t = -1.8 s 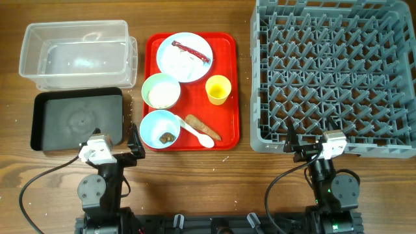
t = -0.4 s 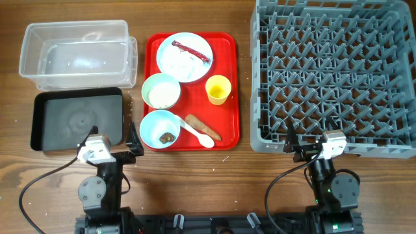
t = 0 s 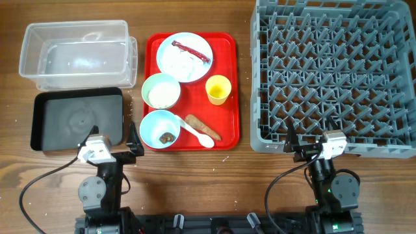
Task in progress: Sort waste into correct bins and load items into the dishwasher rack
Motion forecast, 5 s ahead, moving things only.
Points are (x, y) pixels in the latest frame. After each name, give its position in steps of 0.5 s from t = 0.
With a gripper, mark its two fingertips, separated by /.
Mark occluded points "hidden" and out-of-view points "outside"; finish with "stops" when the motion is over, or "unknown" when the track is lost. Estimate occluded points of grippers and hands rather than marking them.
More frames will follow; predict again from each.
yellow cup: (218, 90) (218, 90) (218, 90) (218, 90) (218, 90) (218, 90) (221, 76) (224, 66) (227, 67) (228, 66) (234, 69)
robot's left gripper: (97, 126)/(131, 122) (104, 126)/(137, 123) (101, 105)/(134, 101) (130, 83)/(160, 80) (190, 73)/(215, 75) (206, 80)/(214, 81) (207, 82)/(207, 82) (218, 69)/(218, 69) (218, 69)/(218, 69) (222, 67)/(222, 67) (232, 73)/(232, 73)
robot's right gripper: (290, 120)/(326, 116) (291, 119)/(328, 114) (290, 98)/(328, 89) (274, 95)/(308, 78) (275, 98)/(309, 84) (274, 96)/(302, 85) (272, 92)/(303, 85) (247, 83)/(267, 67) (258, 89)/(270, 69) (257, 94)/(264, 72) (239, 86)/(243, 62)

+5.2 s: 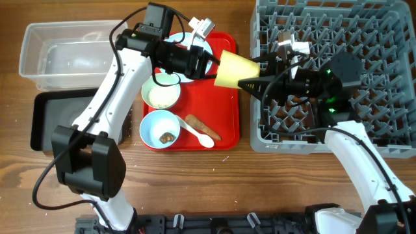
yellow cup: (237, 71) (259, 72) (280, 74) (285, 105) (279, 125) (277, 129) stops
red wrapper: (191, 52) (191, 52) (191, 52) (191, 52) (191, 52) (192, 52) (194, 51) (196, 52) (197, 58) (198, 63) (198, 67)
crumpled white napkin: hidden hidden (181, 62) (181, 62) (181, 62) (181, 62) hidden hidden hidden (195, 65) (196, 69)
robot's left gripper: (232, 73)/(232, 73) (223, 69)/(226, 68) (189, 67)/(203, 68) (166, 65)/(182, 64) (165, 65)/(182, 64) (165, 44)/(191, 43) (173, 52)/(198, 47) (184, 58)/(185, 58) (181, 42)/(186, 40) (178, 54)/(202, 48) (190, 54)/(191, 54)
robot's right gripper: (240, 82)/(241, 66) (276, 64)/(280, 53) (284, 75)/(295, 77) (285, 116)/(305, 118) (268, 119)/(293, 120) (279, 71)/(315, 75) stops

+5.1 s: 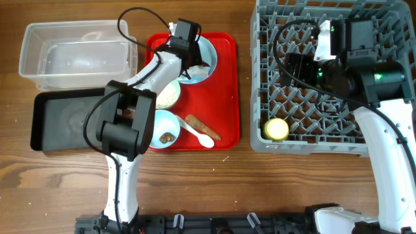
red wrapper: (198, 68) (147, 51) (101, 57) (98, 54) hidden hidden hidden hidden hidden (98, 57) (98, 57)
crumpled white napkin: (196, 70) (149, 51) (98, 59) (99, 61) hidden hidden hidden hidden hidden (96, 57) (96, 57)
robot's left gripper: (190, 55)/(190, 55) (133, 24)/(133, 24) (77, 45)/(94, 33) (83, 46)/(116, 33) (124, 51)/(160, 46) (124, 51)/(160, 46) (124, 51)/(160, 46) (124, 51)/(160, 46) (145, 48)/(181, 49) (187, 60)/(214, 70) (173, 60)/(201, 63)
robot's right gripper: (281, 69)/(316, 73) (281, 68)/(316, 73) (281, 68)/(316, 72) (277, 63)/(312, 66) (276, 57)/(311, 59) (276, 56)/(311, 59) (275, 57)/(310, 60) (275, 51)/(310, 53) (275, 51)/(310, 54) (275, 51)/(310, 54) (254, 39)/(285, 41)

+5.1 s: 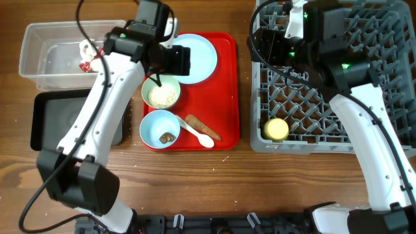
green bowl: (161, 91) (161, 91) (161, 92) (160, 91) (134, 94) (86, 110) (94, 105) (88, 99) (77, 93) (79, 95) (119, 94)
white rice: (162, 96) (162, 96) (162, 96) hidden hidden (86, 114) (83, 122) stops
robot's left gripper: (164, 65)/(190, 66) (167, 96)/(186, 92) (176, 94)/(180, 93) (177, 98)/(177, 98) (164, 80)/(164, 80) (101, 91)/(101, 91) (96, 94)/(96, 94) (76, 81)/(76, 81) (63, 79)/(63, 79) (68, 80)/(68, 80) (151, 80)/(151, 80)
robot's right gripper: (249, 40)/(279, 44) (284, 46)/(316, 57) (290, 53)/(324, 64) stops

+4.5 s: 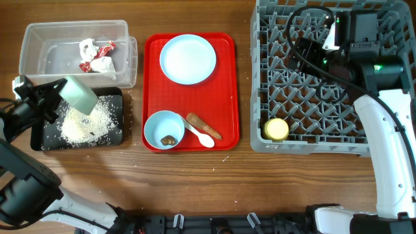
green bowl: (79, 95) (119, 94) (160, 94) stops
blue bowl: (164, 130) (164, 130) (164, 130) (164, 130) (164, 130) (164, 130) (168, 125) (116, 111) (100, 98) (93, 89) (104, 96)
brown food scrap: (168, 140) (168, 140) (168, 140) (168, 140) (168, 140) (168, 140) (170, 135) (116, 114) (100, 108) hidden (90, 110)
robot's left gripper: (68, 80)/(68, 80) (151, 80)/(151, 80) (174, 95)/(174, 95) (170, 99)/(186, 101) (174, 117)/(192, 115) (181, 130)/(186, 129) (186, 121)/(186, 121) (128, 97)/(128, 97) (97, 87)/(97, 87) (78, 80)/(78, 80) (97, 76)/(97, 76)

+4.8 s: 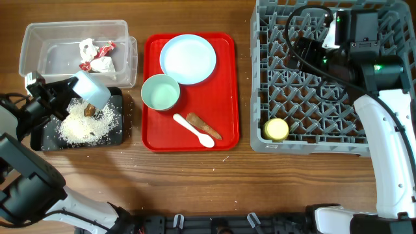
blue bowl: (92, 90) (123, 105) (155, 121) (166, 129) stops
carrot: (203, 126) (203, 126) (203, 126) (204, 126) (205, 125) (205, 125) (206, 126) (208, 125) (215, 98) (160, 76) (89, 57)
robot's left gripper: (78, 79)/(78, 79) (140, 96)/(140, 96) (176, 115)/(176, 115) (180, 126)/(189, 124) (202, 115)/(218, 112) (198, 122)/(217, 114) (199, 125)/(212, 119) (202, 127)/(213, 122) (217, 100)/(219, 100) (121, 46)/(123, 44) (85, 56)/(86, 54)

